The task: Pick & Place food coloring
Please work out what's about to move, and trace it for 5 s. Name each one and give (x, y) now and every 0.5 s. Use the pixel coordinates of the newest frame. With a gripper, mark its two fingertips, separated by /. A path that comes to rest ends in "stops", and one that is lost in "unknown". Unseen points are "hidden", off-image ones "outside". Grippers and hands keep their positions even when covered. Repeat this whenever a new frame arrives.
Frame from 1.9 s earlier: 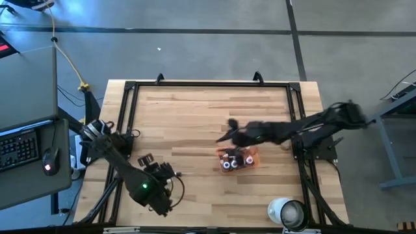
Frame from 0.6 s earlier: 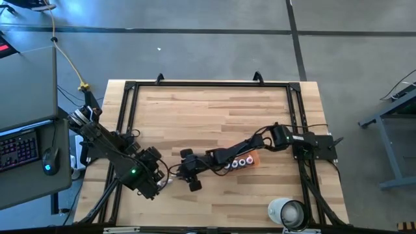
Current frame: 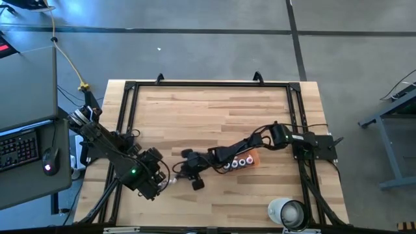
robot's left gripper: (153, 156)/(157, 160) (154, 157)/(158, 161) (170, 179)/(173, 183) (167, 183)/(171, 187) (167, 176)/(171, 179) (172, 178)/(176, 182) (176, 177)/(180, 181) (173, 176)/(176, 180) stops
robot's right gripper: (180, 177)/(179, 174) (181, 183)/(178, 177) (178, 190)/(174, 183) (179, 186)/(176, 179) (179, 187)/(175, 180) (180, 187)/(177, 180) (183, 188)/(179, 181) (184, 190)/(181, 185) (183, 190)/(180, 184) (182, 185)/(180, 179) (183, 182)/(181, 177)

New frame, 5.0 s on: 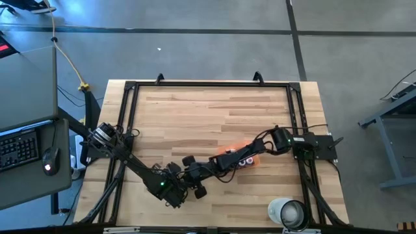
small food coloring bottle: hidden hidden hidden (202, 157) (216, 157) (226, 156) (226, 154) hidden hidden hidden hidden
robot's left gripper: (172, 175)/(176, 178) (172, 173)/(176, 177) (173, 172)/(177, 176) (164, 167)/(169, 169) (167, 168)/(171, 170) (167, 168)/(172, 170) (167, 167)/(172, 169) (168, 167)/(172, 169) (160, 166)/(164, 169) (151, 166)/(155, 171) (146, 171)/(151, 173)
robot's right gripper: (183, 182)/(181, 177) (182, 184)/(181, 179) (182, 181)/(181, 178) (203, 161)/(202, 158) (235, 144)/(234, 141) (236, 139)/(235, 136) (240, 146)/(239, 143) (240, 142)/(238, 137) (226, 143)/(224, 137) (202, 165)/(200, 158) (209, 174)/(206, 168)

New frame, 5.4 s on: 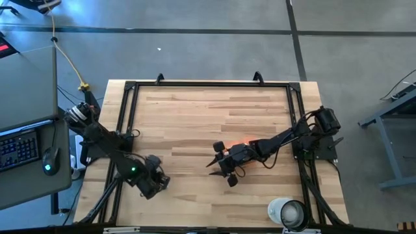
small white food coloring bottle: hidden hidden hidden (163, 184) (163, 185) (163, 185) (163, 185) (163, 185) (164, 185) (161, 187) (149, 194)
robot's left gripper: (158, 175)/(162, 178) (160, 183)/(164, 186) (161, 181)/(164, 186) (164, 180)/(165, 185) (162, 179)/(161, 185) (163, 177)/(163, 182) (164, 178)/(163, 184) (164, 179)/(163, 184) (166, 172)/(165, 178) (170, 178)/(171, 183) (162, 187)/(163, 192)

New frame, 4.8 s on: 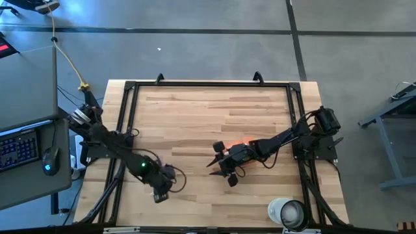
small white food coloring bottle: (154, 191) (142, 198) (126, 195) (122, 194) stops
robot's left gripper: (164, 184)/(165, 189) (162, 184)/(163, 189) (164, 187)/(167, 192) (148, 188)/(152, 191) (150, 187)/(155, 189) (153, 187)/(157, 188) (178, 169)/(181, 170) (219, 134)/(221, 137) (228, 145)/(229, 148) (227, 149)/(228, 152) (227, 147)/(228, 153)
robot's right gripper: (209, 174)/(207, 168) (210, 174)/(207, 168) (210, 174)/(207, 168) (210, 174)/(207, 168) (210, 174)/(207, 168) (210, 174)/(207, 168) (217, 160)/(216, 153) (242, 144)/(242, 137) (242, 146)/(241, 139) (240, 140)/(240, 134) (240, 140)/(240, 134)

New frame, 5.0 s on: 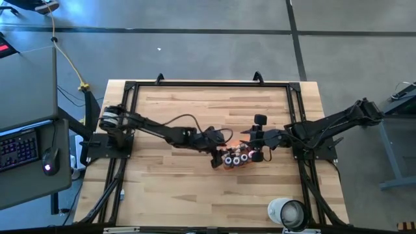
robot's left gripper: (227, 147)/(228, 153) (173, 138)/(176, 145) (141, 159)/(145, 165) (125, 185)/(129, 191) (116, 188)/(117, 195) (125, 193)/(127, 200) (139, 189)/(140, 196) (127, 193)/(133, 198) (120, 202)/(127, 206) (120, 196)/(126, 199) (125, 199)/(131, 203)
robot's right gripper: (240, 140)/(240, 134) (235, 144)/(235, 137) (230, 149)/(230, 142) (225, 152)/(225, 146) (224, 153)/(223, 147) (223, 155)/(222, 149) (223, 155)/(222, 148) (223, 156)/(222, 150) stops

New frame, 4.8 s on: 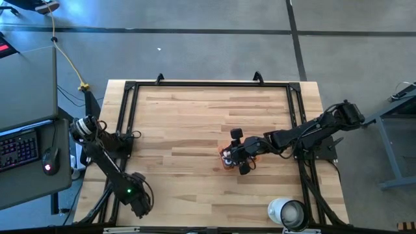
robot's left gripper: (121, 197)/(128, 201) (138, 196)/(143, 201) (128, 199)/(133, 205) (122, 196)/(123, 199) (127, 198)/(127, 199) (146, 189)/(146, 189) (154, 176)/(154, 176) (159, 174)/(159, 174) (161, 172)/(160, 178) (160, 174)/(159, 181) (168, 173)/(166, 179)

